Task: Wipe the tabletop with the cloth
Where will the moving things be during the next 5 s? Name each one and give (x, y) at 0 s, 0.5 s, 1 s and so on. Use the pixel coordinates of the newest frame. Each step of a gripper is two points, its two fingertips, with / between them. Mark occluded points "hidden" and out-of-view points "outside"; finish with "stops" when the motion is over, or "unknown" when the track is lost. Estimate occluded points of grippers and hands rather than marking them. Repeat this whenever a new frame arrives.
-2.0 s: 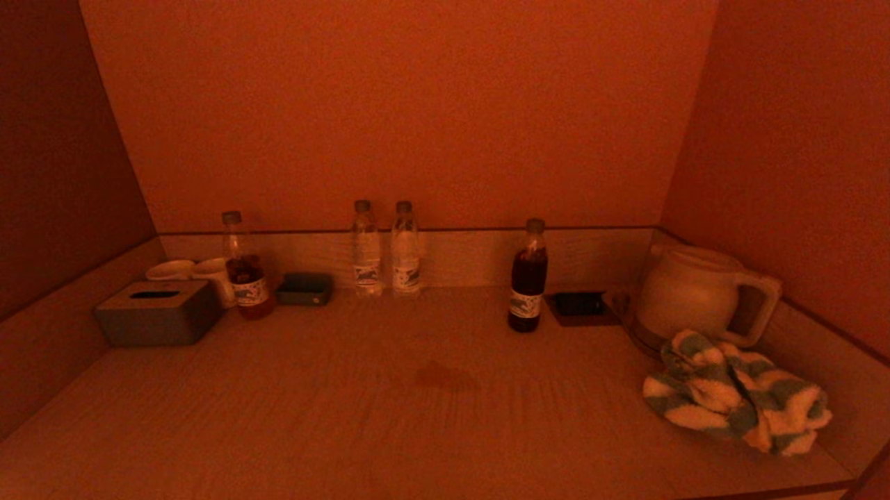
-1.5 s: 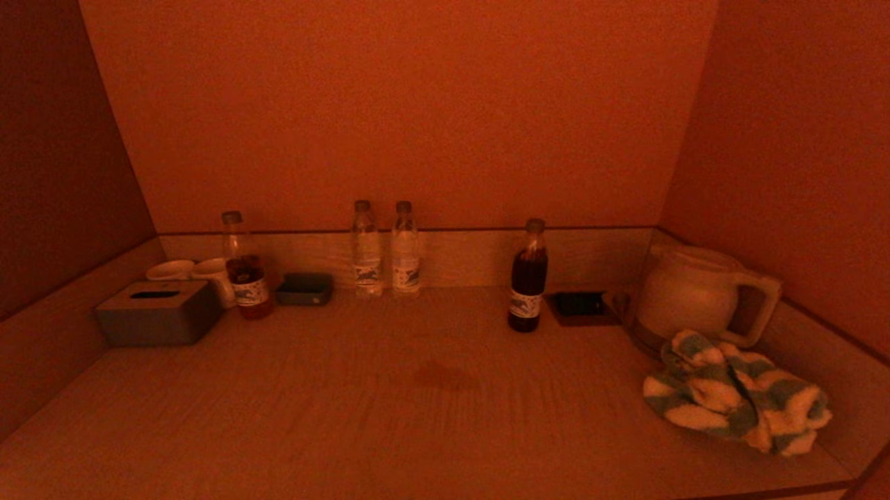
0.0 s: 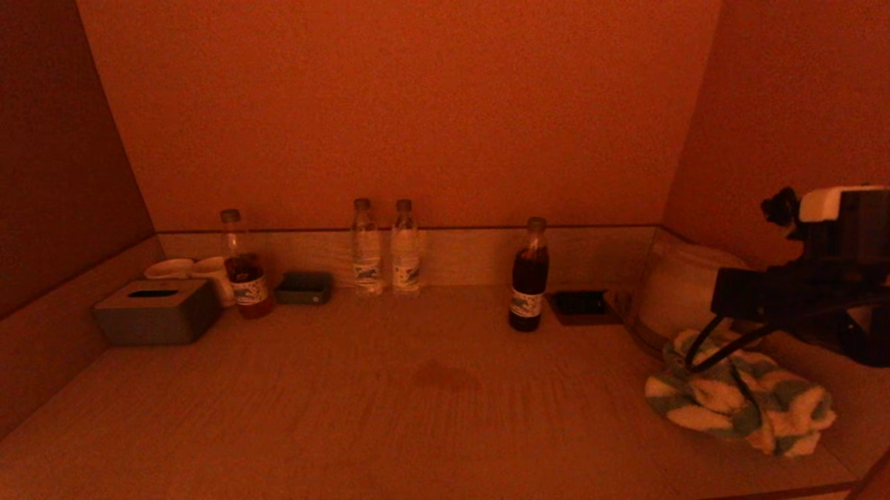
striped cloth: (736, 393) (736, 393) (736, 393) (732, 393) (729, 392) (725, 391) (720, 388) (716, 383) (694, 361) (639, 315) (583, 283)
robot's right gripper: (729, 282)/(730, 282) (735, 322)/(736, 323) (751, 359)/(752, 359) (713, 382)/(764, 385) (687, 397)/(758, 399) (669, 391)/(744, 396) (681, 389)/(723, 393) (702, 389)/(707, 389) (696, 366)/(702, 366) (631, 315)/(635, 314) (593, 286)/(597, 286)

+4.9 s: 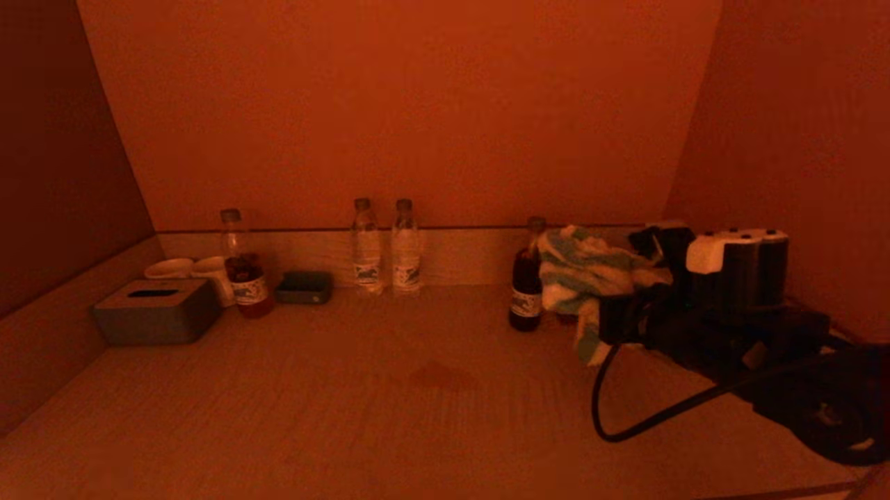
striped cloth: (598, 281) (541, 291) (496, 322) (473, 326) (450, 329) (429, 334) (420, 344) (414, 356) (413, 362) (425, 360) (440, 356)
robot's right gripper: (600, 292)/(605, 292) (554, 296)/(559, 295) (511, 323)/(515, 322) (477, 328)/(481, 326) (458, 326)/(462, 324) (440, 337)/(443, 335) (427, 348)/(431, 346) (414, 366)/(417, 363) (413, 373)/(416, 370) (433, 374)/(436, 372) (456, 367)/(459, 365)

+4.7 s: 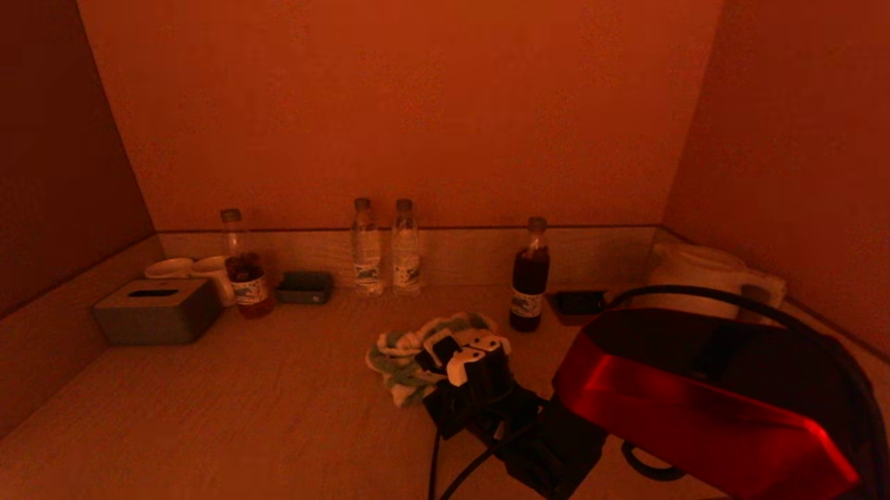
striped cloth: (431, 358) (444, 354) (463, 340) (473, 336) (451, 351) (433, 360) (442, 350) (457, 341) (462, 340) (451, 347) (442, 351)
robot's right gripper: (441, 371)/(444, 369) (458, 366)/(461, 364) (479, 342)/(482, 340) (483, 341)/(486, 339) (446, 363)/(449, 361) (428, 371)/(431, 369) (447, 357)/(451, 355) (471, 343)/(474, 342) (471, 345)/(475, 344) (461, 352)/(464, 351) (421, 380)/(424, 378)

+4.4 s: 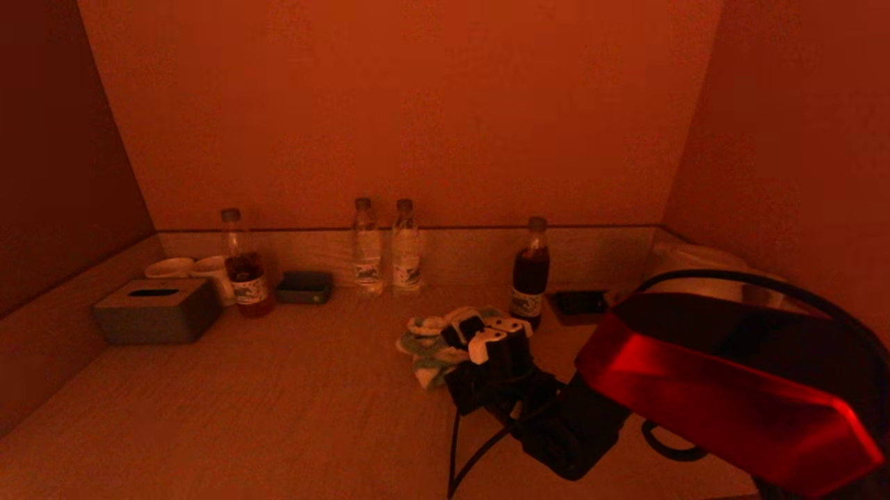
striped cloth: (453, 346) (444, 350) (434, 354) (431, 354) (449, 340) (470, 324) (471, 320) (455, 326) (439, 336) (417, 351) (386, 373)
robot's right gripper: (461, 352)/(464, 351) (426, 376)/(429, 374) (418, 381)/(421, 379) (446, 354)/(449, 352) (466, 344)/(469, 342) (485, 323)/(488, 322) (485, 325)/(488, 324) (462, 329)/(465, 328) (431, 346)/(434, 345) (396, 368)/(400, 366) (372, 384)/(376, 382)

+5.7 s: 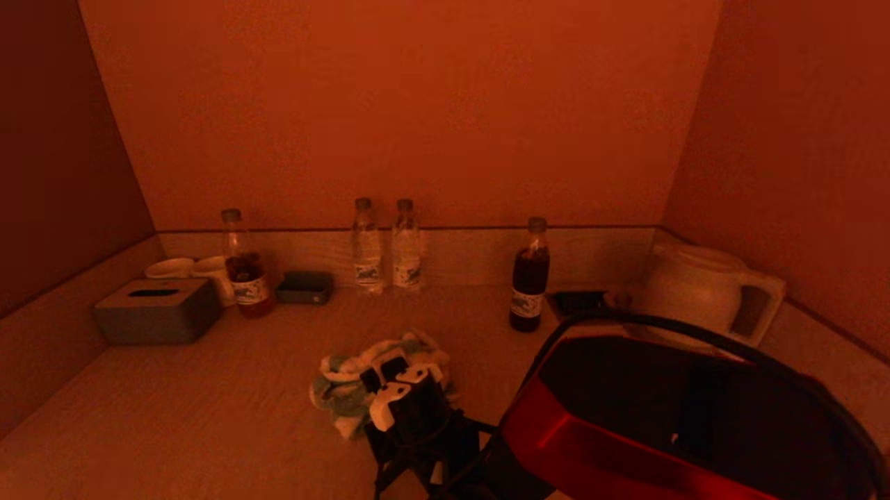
striped cloth: (380, 383) (396, 379) (426, 364) (467, 329) (478, 331) (487, 341) (499, 350) (525, 341) (552, 327) (585, 299) (611, 259)
robot's right gripper: (392, 399)/(396, 397) (410, 395)/(414, 393) (444, 379)/(448, 377) (492, 330)/(496, 329) (500, 331)/(503, 330) (511, 357)/(515, 356) (528, 371)/(532, 371) (557, 360)/(561, 360) (581, 339)/(586, 339) (603, 307)/(608, 307) (626, 257)/(631, 257)

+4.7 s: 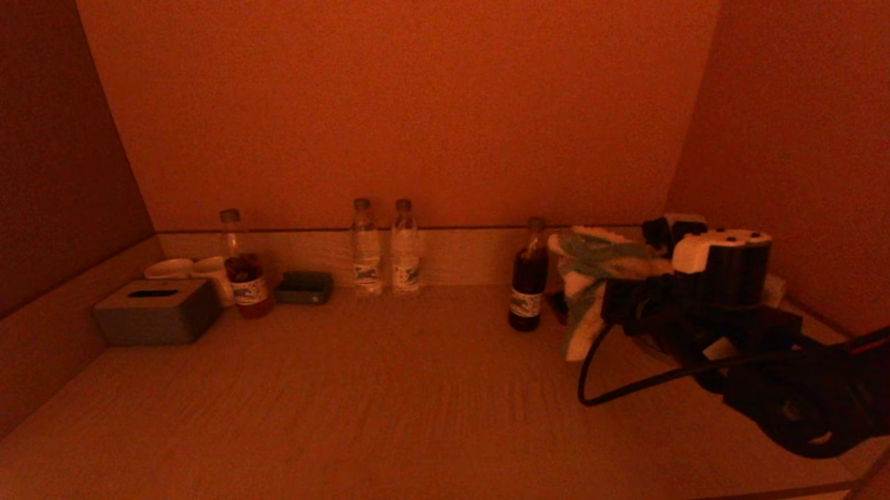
striped cloth: (605, 279) (618, 243) (654, 215) (673, 221) (704, 234) (761, 259) (804, 302) (809, 343) (779, 362) (757, 369) (748, 371)
robot's right gripper: (618, 276)/(622, 276) (634, 221)/(639, 221) (673, 200)/(678, 200) (699, 201)/(705, 201) (717, 207)/(723, 206) (790, 237)/(797, 237) (845, 292)/(853, 293) (851, 329)/(859, 331) (802, 341)/(809, 342) (777, 345)/(784, 346) (771, 348)/(777, 349)

